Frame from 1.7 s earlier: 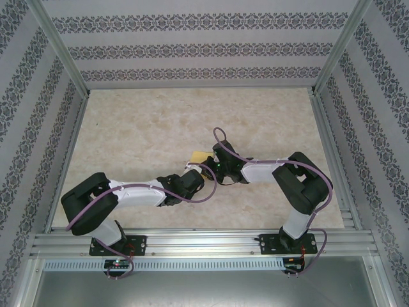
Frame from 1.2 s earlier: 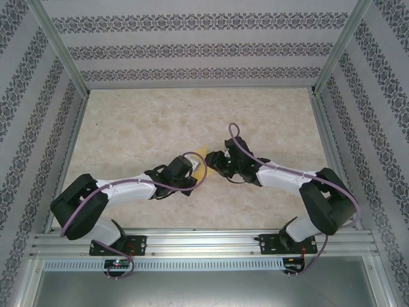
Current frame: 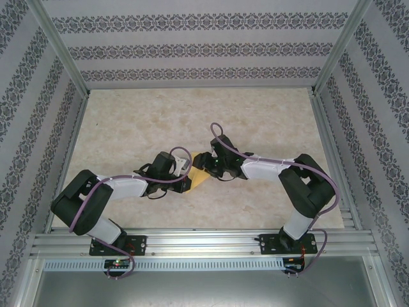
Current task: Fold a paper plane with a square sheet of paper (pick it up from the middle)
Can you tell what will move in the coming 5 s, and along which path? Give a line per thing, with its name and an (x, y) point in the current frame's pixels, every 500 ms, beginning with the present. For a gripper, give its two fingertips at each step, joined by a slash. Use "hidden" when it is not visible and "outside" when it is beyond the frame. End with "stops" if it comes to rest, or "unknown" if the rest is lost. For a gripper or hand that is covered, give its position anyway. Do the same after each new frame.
robot's left gripper: (191, 185)/(191, 185) (190, 185)/(191, 185) (188, 185)/(191, 186) (186, 183)/(193, 185) (183, 181)/(193, 185) (184, 182)/(195, 187) (185, 182)/(196, 188) (185, 181)/(195, 187) (186, 181)/(196, 188) (185, 183)/(195, 190) (183, 183)/(192, 191)
robot's right gripper: (193, 165)/(202, 170) (191, 166)/(199, 170) (191, 166)/(199, 170) (191, 166)/(199, 170) (191, 166)/(199, 170) (192, 166)/(199, 171) (193, 168)/(197, 170) (197, 170)/(200, 172) (197, 168)/(198, 169) (196, 166)/(196, 166) (193, 162)/(194, 163)

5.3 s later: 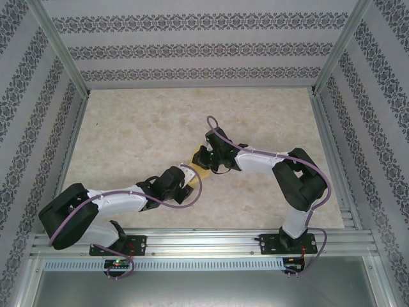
robot's left gripper: (185, 183)/(190, 188) (185, 181)/(190, 186) (187, 181)/(190, 184) (188, 182)/(188, 182) (186, 179)/(190, 183) (188, 181)/(188, 182) (188, 181)/(188, 181) (188, 178)/(188, 178) (188, 180)/(188, 180) stops
robot's right gripper: (193, 163)/(194, 163) (193, 163)/(194, 164) (194, 165)/(195, 166) (194, 166)/(196, 167) (195, 167)/(195, 167) (194, 166)/(194, 166) (194, 163)/(200, 166) (197, 159)/(204, 162) (193, 160)/(201, 164) (190, 159)/(197, 163) (190, 160)/(196, 163)

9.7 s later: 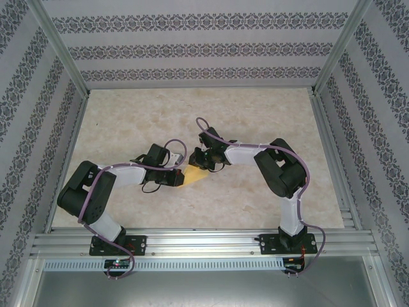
robot's left gripper: (183, 182)/(184, 182) (184, 182)/(184, 182) (183, 182)/(184, 182) (178, 181)/(183, 181) (178, 184)/(181, 184) (179, 184)/(180, 184) (173, 182)/(178, 182) (187, 176)/(189, 176) (184, 181)/(186, 181) (180, 185)/(181, 185) (173, 185)/(175, 185)

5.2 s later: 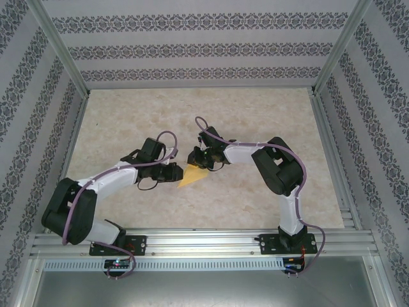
robot's right gripper: (189, 164)/(191, 165) (189, 164)/(191, 165) (191, 161)/(194, 163) (187, 165)/(188, 165) (187, 172)/(187, 172) (188, 170)/(189, 170) (194, 162)/(195, 163) (204, 152)/(206, 153) (202, 144)/(205, 146) (191, 164)/(193, 165) (191, 165)/(192, 166)

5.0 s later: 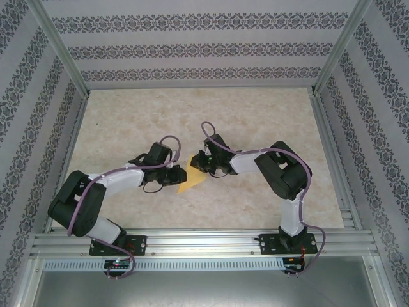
robot's left gripper: (183, 180)/(186, 180) (190, 183)/(191, 183) (187, 186)/(187, 186) (184, 189)/(185, 189) (182, 192)/(182, 192) (176, 198)/(178, 198) (181, 182)/(183, 181) (181, 192)/(181, 191) (172, 182)/(176, 181) (177, 179)/(183, 178) (180, 181)/(186, 180)
robot's right gripper: (191, 165)/(192, 166) (191, 165)/(192, 166) (190, 165)/(192, 166) (190, 166)/(192, 166) (190, 166)/(192, 167) (190, 166)/(191, 167) (190, 166)/(191, 167) (190, 167)/(191, 167) (190, 168)/(193, 168) (209, 167)/(216, 170) (203, 176)/(210, 180)

